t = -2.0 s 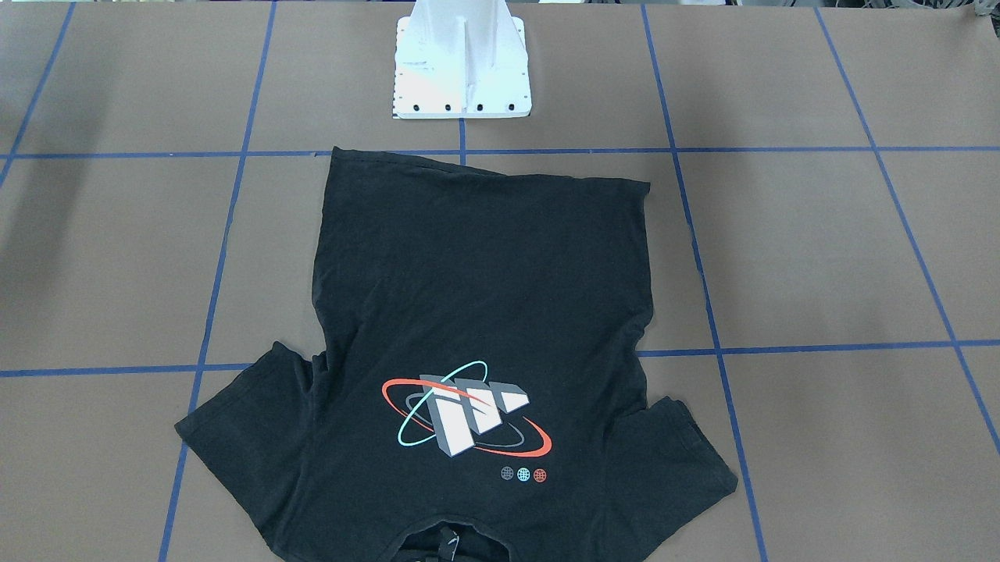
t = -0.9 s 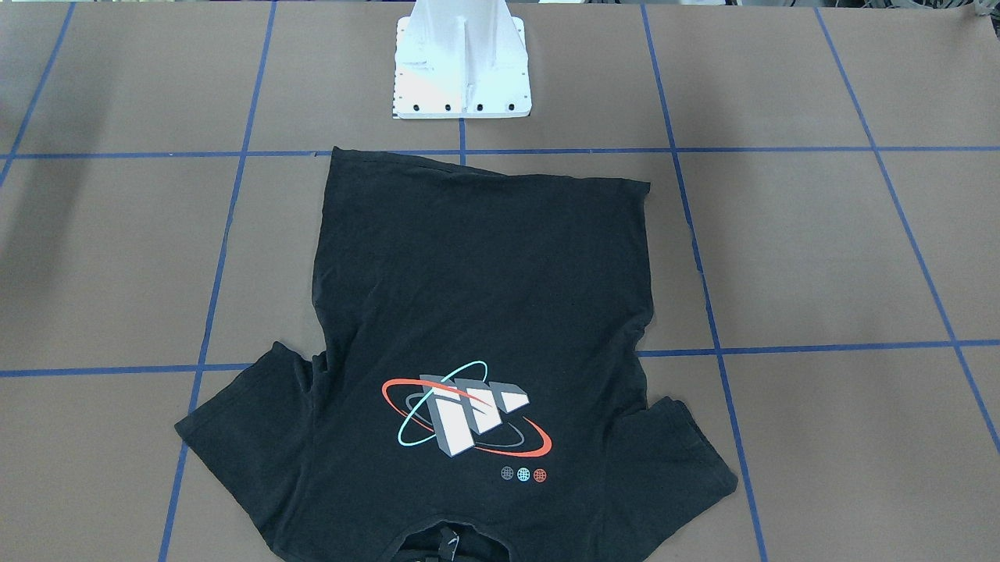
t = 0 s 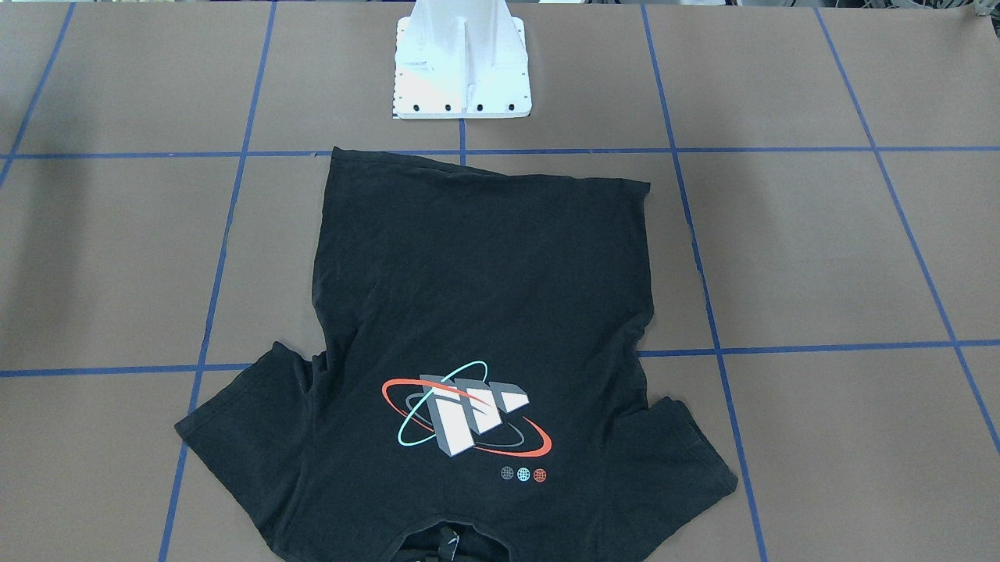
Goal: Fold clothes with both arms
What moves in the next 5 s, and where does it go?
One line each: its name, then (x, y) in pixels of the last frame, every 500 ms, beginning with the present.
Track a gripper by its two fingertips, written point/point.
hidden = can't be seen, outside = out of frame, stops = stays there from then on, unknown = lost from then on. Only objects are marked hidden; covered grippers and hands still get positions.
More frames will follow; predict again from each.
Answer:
robot's left gripper: outside outside outside outside/(997, 283) outside/(989, 286) stops
robot's right gripper: outside outside (70, 352)/outside (188, 421)/(121, 440) (209, 435)/(145, 451) (213, 432)/(157, 446) (208, 430)/(163, 441) (205, 429)/(171, 438) (198, 431)/(178, 436) (191, 433)/(191, 434) (225, 439)/(224, 439)

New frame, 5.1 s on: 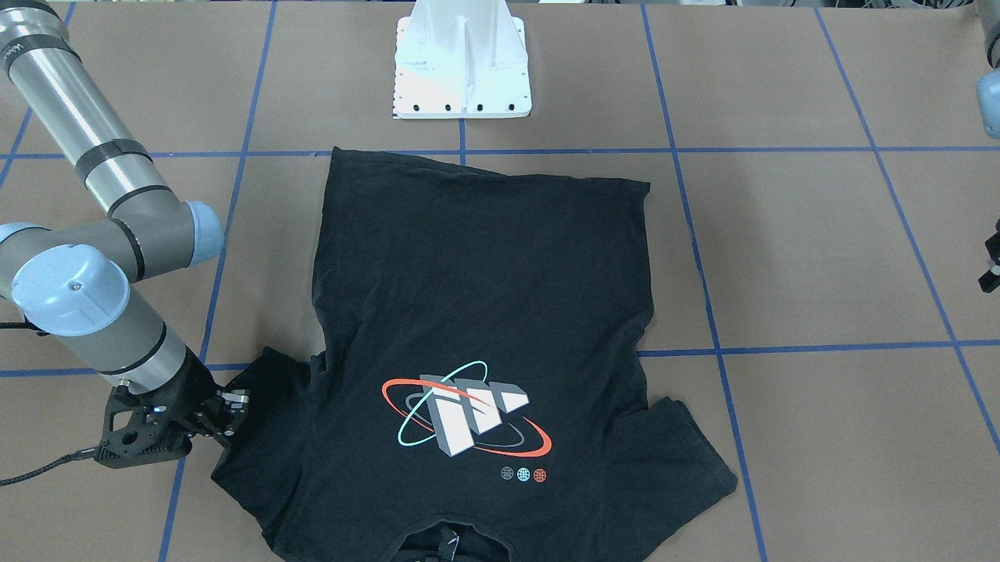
robot's left gripper: outside/(986, 289) outside/(986, 289) outside/(986, 289) outside/(986, 289) outside/(969, 305) (961, 383)/(894, 364) (880, 432)/(817, 423) (806, 458)/(749, 460) (774, 477)/(723, 482) (757, 485)/(719, 489) (743, 484)/(712, 487)
robot's right gripper: (233, 441)/(233, 441) (326, 442)/(325, 442) (382, 433)/(382, 433) (403, 419)/(394, 420) (411, 405)/(357, 410) (306, 375)/(235, 389) (194, 355)/(121, 375) (116, 355)/(40, 373) (8, 343)/outside outside outside

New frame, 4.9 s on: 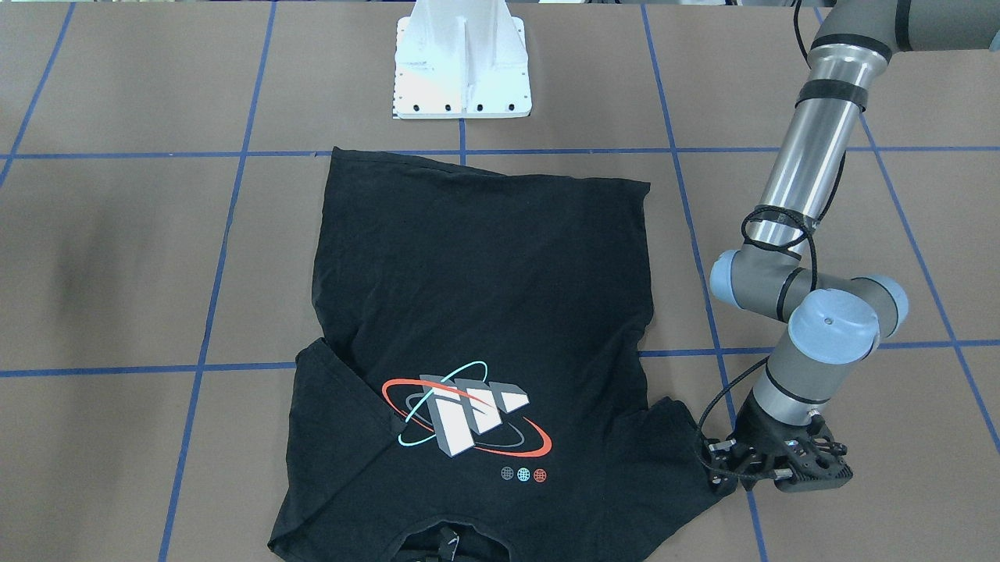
robot's left gripper: (745, 485)/(712, 487) (730, 485)/(718, 486) (724, 486)/(723, 486) (711, 485)/(709, 485) (644, 469)/(643, 469) (565, 459)/(564, 460) (545, 454)/(544, 454) (551, 447)/(525, 453) (629, 373)/(570, 369) (684, 270)/(628, 257) (711, 227)/(660, 210)
robot's right gripper: outside outside outside outside outside outside outside (14, 342)/outside (101, 314)/(29, 325) (212, 218)/(149, 224) (290, 156)/(235, 157)

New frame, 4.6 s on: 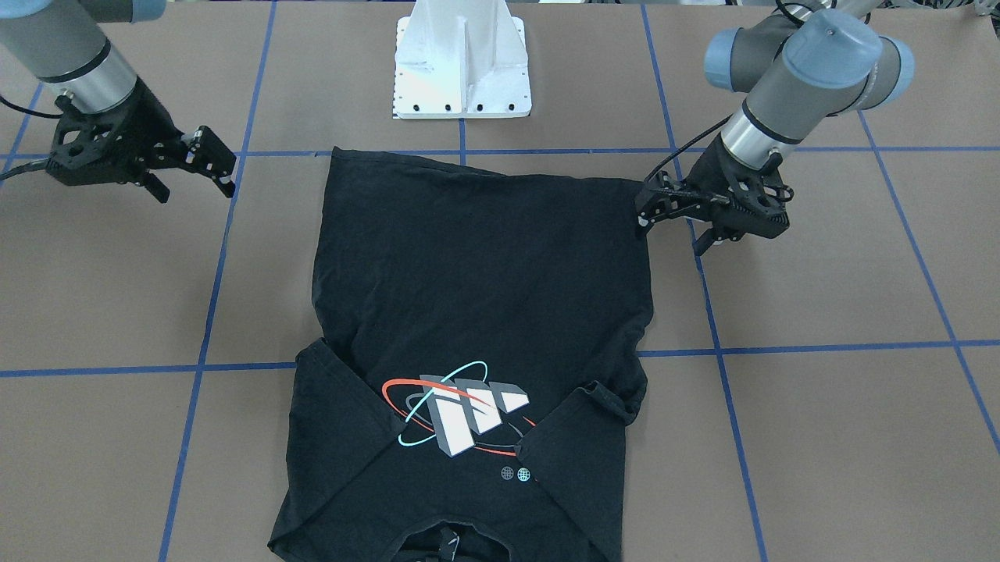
robot's left gripper: (693, 254)/(638, 240) (714, 220)/(665, 202) (689, 205)/(644, 187) (662, 197)/(619, 180) (659, 199)/(619, 184) (646, 197)/(622, 187) (642, 192)/(619, 183) (646, 186)/(627, 178) (637, 181)/(636, 181) (632, 173)/(631, 173) (630, 171)/(629, 170)
robot's right gripper: (231, 197)/(170, 202) (307, 147)/(253, 148) (338, 128)/(287, 128) (343, 126)/(292, 128) (343, 126)/(293, 127) (343, 126)/(293, 127) (343, 126)/(293, 128) (343, 126)/(293, 128) (343, 126)/(293, 127) (342, 134)/(291, 134) (348, 151)/(301, 151)

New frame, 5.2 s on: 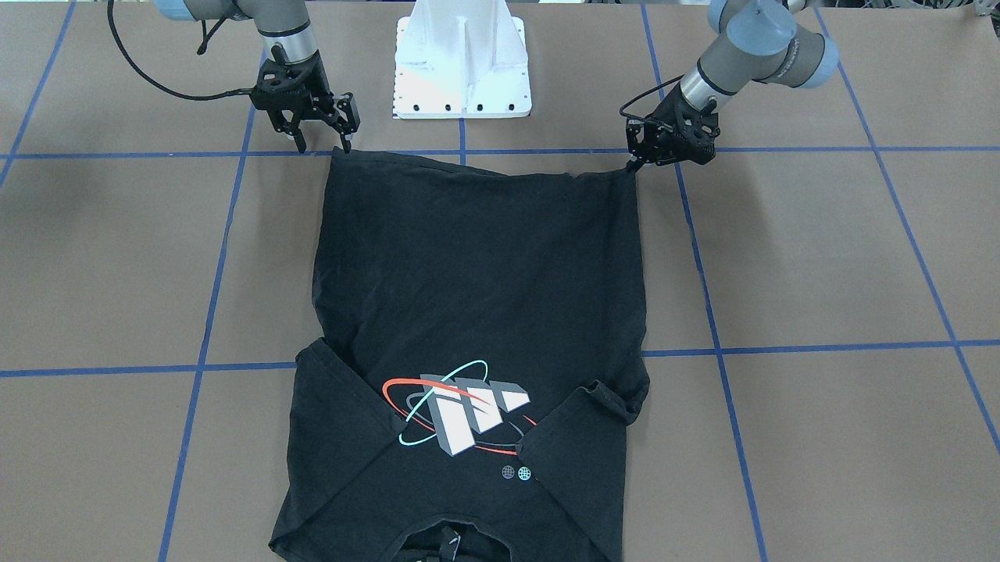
black printed T-shirt: (472, 365) (472, 365) (472, 365) (472, 365) (472, 365) (472, 364) (473, 356) (478, 325) (483, 295) (486, 283) (488, 310)
robot's left gripper: (630, 171)/(629, 170) (630, 171)/(629, 170) (630, 170)/(629, 170) (630, 170)/(629, 170) (630, 170)/(629, 170) (628, 169)/(628, 168) (620, 140)/(619, 140) (619, 60)/(618, 60) (626, 45)/(625, 44) (631, 140)/(630, 140) (658, 201)/(657, 200)
robot's right gripper: (348, 153)/(304, 153) (343, 156)/(320, 156) (343, 155)/(327, 155) (345, 154)/(330, 154) (343, 155)/(331, 155) (337, 155)/(337, 155) (337, 141)/(337, 141) (329, 71)/(329, 71) (329, 32)/(329, 32) (323, 123)/(323, 123) (304, 162)/(304, 163)

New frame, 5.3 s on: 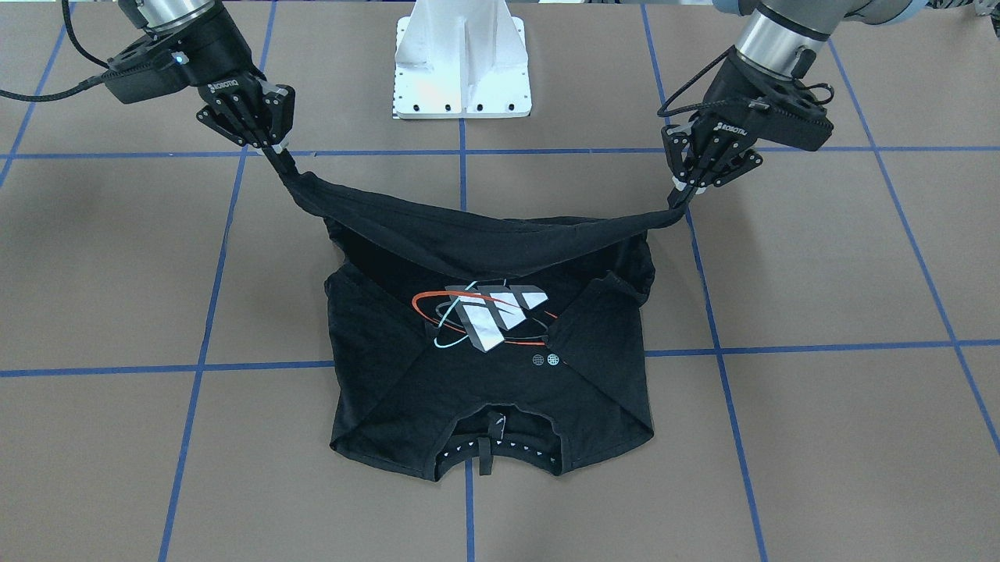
black printed T-shirt: (489, 328) (489, 339) (489, 349) stops
robot's left gripper: (675, 208)/(674, 208) (688, 238)/(687, 237) (683, 306)/(682, 306) (692, 362)/(691, 362) (678, 382)/(677, 382) (676, 385)/(675, 385) (689, 387)/(655, 383) (722, 323)/(664, 305) (743, 273)/(690, 252) (704, 251)/(657, 231) (672, 261)/(629, 244)
robot's right gripper: (289, 172)/(289, 172) (280, 227)/(280, 227) (282, 295)/(281, 295) (280, 350)/(280, 350) (272, 384)/(272, 384) (267, 388)/(267, 388) (286, 389)/(267, 386) (287, 364)/(222, 363) (227, 307)/(158, 312) (226, 296)/(157, 301) (226, 295)/(157, 301)

